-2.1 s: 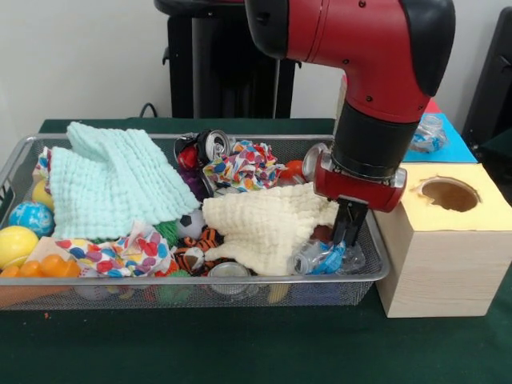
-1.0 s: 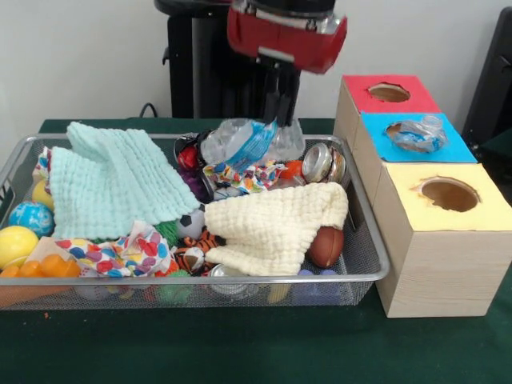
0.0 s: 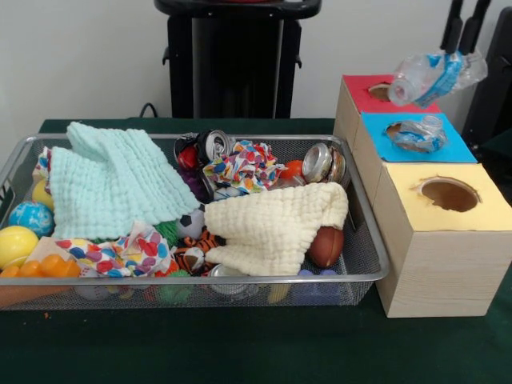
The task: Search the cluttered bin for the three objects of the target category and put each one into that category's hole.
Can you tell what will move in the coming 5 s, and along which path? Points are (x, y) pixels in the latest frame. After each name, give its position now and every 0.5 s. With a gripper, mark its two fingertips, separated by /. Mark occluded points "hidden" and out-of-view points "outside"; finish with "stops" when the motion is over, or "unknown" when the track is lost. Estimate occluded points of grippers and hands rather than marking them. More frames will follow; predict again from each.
clear plastic bottle with blue label: (438, 78) (433, 110) (437, 138) (440, 142) (439, 145) (427, 142) (415, 137) (427, 140) (438, 146) stops
robot gripper: (447, 53)/(465, 54) (442, 90)/(458, 92) (446, 123)/(460, 125) (455, 137)/(467, 140) (457, 143)/(470, 146) (438, 138)/(451, 140) (395, 120)/(408, 122) (379, 114)/(404, 118) (383, 114)/(427, 120) (377, 61)/(421, 68) (381, 46)/(434, 53)

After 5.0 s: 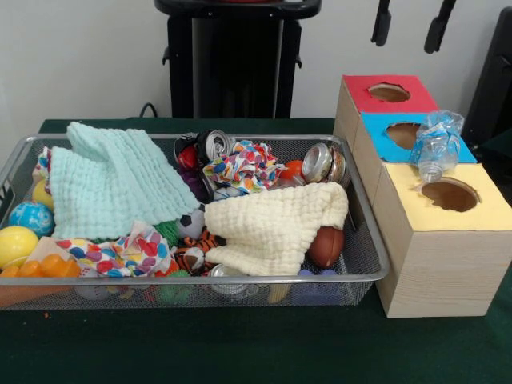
robot gripper: (378, 46)/(430, 53) (402, 53)/(464, 62) (433, 72)/(492, 80) (466, 117)/(484, 120) (487, 152)/(503, 156) (486, 172)/(501, 175) (466, 179)/(481, 181) (470, 165)/(485, 168) (488, 137)/(503, 141) (475, 132)/(489, 135) (453, 130)/(466, 133)

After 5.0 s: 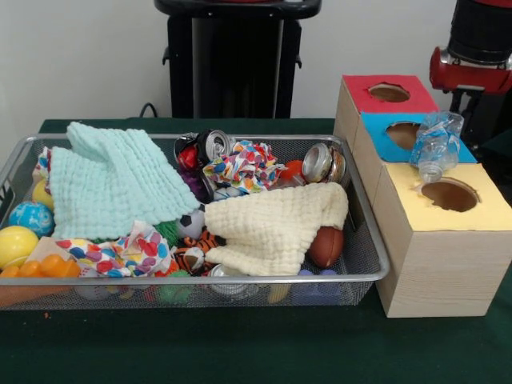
clear plastic bottle with blue label: (438, 145) (438, 145) (440, 144) (444, 143) (434, 143) (432, 143) (432, 143) (432, 143) (432, 143) (427, 142) (415, 137)
robot gripper: (450, 130)/(463, 133) (450, 130)/(463, 133) (455, 133)/(468, 136) (463, 136)/(475, 141) (486, 148)/(498, 153) (504, 147)/(510, 151) (502, 130)/(510, 134) (483, 120)/(497, 124) (462, 133)/(476, 136) (447, 136)/(460, 139) (424, 129)/(437, 131)

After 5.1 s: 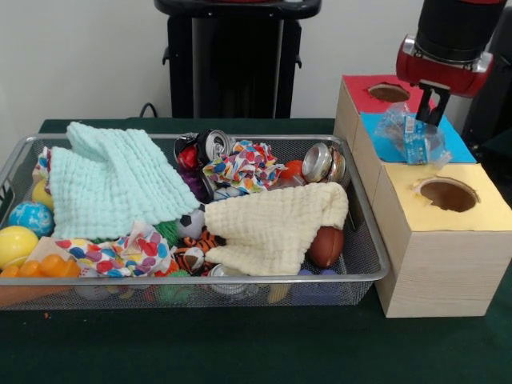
robot gripper: (419, 127)/(432, 130) (422, 126)/(435, 128) (439, 101)/(453, 104) (449, 46)/(463, 49) (402, 35)/(417, 39) (352, 55)/(367, 58) (356, 107)/(372, 110) (345, 164)/(359, 167) (338, 164)/(351, 166) (355, 148)/(368, 149) (368, 158)/(381, 159)

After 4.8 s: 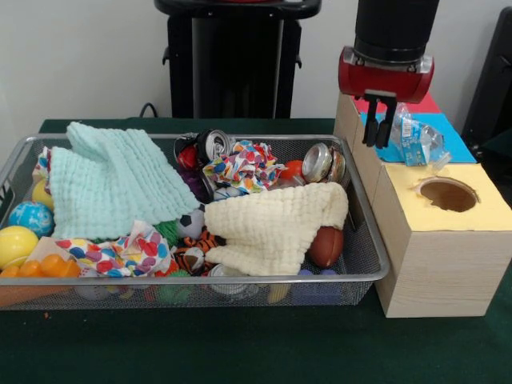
clear plastic bottle with blue label: (410, 136) (412, 138) (415, 138) (421, 137) (425, 134) stops
robot gripper: (369, 146)/(382, 147) (368, 163)/(381, 165) (376, 159)/(388, 160) (389, 151)/(402, 153) (400, 148)/(413, 149) (403, 146)/(416, 147) (377, 127)/(390, 129) (348, 107)/(362, 109) (348, 92)/(361, 95) (354, 89)/(366, 91) (354, 112)/(365, 113)

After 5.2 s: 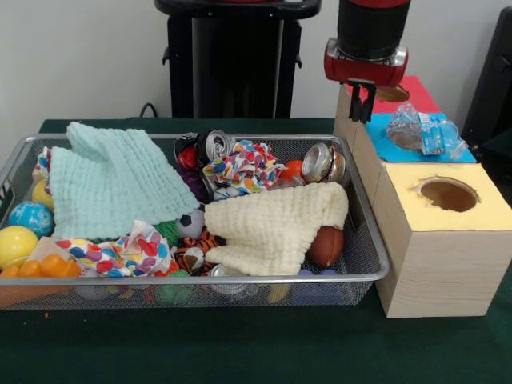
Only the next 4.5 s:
robot gripper: (354, 121)/(365, 122) (377, 132)/(388, 133) (380, 134)/(391, 136) (366, 122)/(378, 123) (349, 100)/(362, 102) (338, 64)/(351, 66) (310, 48)/(324, 51) (151, 18)/(181, 18) (34, 13)/(90, 19) (24, 74)/(88, 83)

